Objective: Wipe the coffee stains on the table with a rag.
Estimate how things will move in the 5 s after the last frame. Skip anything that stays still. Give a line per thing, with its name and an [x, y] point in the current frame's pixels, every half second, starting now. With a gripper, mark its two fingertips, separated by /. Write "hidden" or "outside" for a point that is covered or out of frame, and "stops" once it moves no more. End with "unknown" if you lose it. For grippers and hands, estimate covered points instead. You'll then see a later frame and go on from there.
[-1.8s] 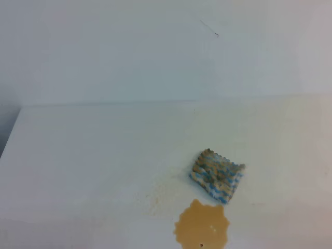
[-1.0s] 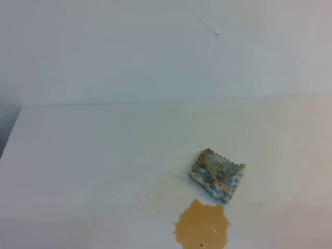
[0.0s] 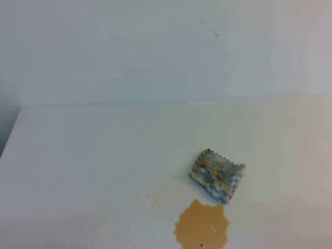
blue and white stained rag: [217, 175] [217, 175] [217, 175] [217, 175] [217, 175] [217, 175] [217, 175] [217, 175] [217, 176] [231, 173] [237, 193]
robot's right gripper: outside outside outside outside outside outside [259, 153]/[281, 142] [206, 164]/[226, 148] [209, 179]/[219, 170] [232, 167]/[233, 166] [253, 195]/[253, 195]

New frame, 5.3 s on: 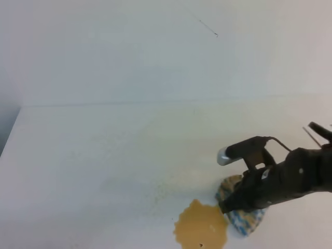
blue and white stained rag: [241, 205] [175, 234] [224, 244] [268, 219] [228, 221] [153, 229] [215, 175] [241, 172] [233, 183] stops
robot's right gripper: [226, 206]/[226, 205] [177, 239]/[178, 238] [229, 239]/[230, 239] [275, 203]/[278, 202] [208, 233]/[209, 232] [154, 214]/[154, 214] [205, 159]/[205, 159] [230, 157]/[232, 156] [220, 150]/[237, 145] [318, 94]/[318, 93] outside

